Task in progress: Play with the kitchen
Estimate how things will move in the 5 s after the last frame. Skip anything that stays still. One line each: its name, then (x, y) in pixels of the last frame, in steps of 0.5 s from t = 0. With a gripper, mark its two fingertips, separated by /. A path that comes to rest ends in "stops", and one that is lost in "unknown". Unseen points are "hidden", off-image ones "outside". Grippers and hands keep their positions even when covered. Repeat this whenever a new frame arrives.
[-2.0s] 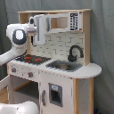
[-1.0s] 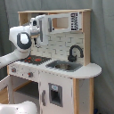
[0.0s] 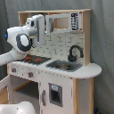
gripper: (50, 29)/(50, 29) (48, 24)/(48, 35) (38, 23)/(40, 35) (31, 26)/(34, 38) (21, 30)/(25, 41) (12, 33)/(18, 43) (3, 39)/(10, 48) outside/(1, 53) outside outside outside

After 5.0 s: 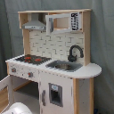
white oven door with window: (2, 99) (2, 99) (2, 99) (2, 99) (2, 99) (3, 99) (5, 100) (10, 101) (14, 101) (18, 101) (21, 100)
gripper: outside outside outside outside outside outside outside (7, 91)/(9, 102) (17, 93)/(18, 103) (18, 91)/(19, 102) (23, 89)/(23, 99)

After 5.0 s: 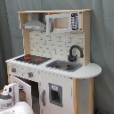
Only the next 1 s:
white oven door with window: (21, 100) (25, 98) (25, 97)
gripper: (23, 89)/(23, 99) (29, 86)/(29, 96) (28, 86)/(29, 97)

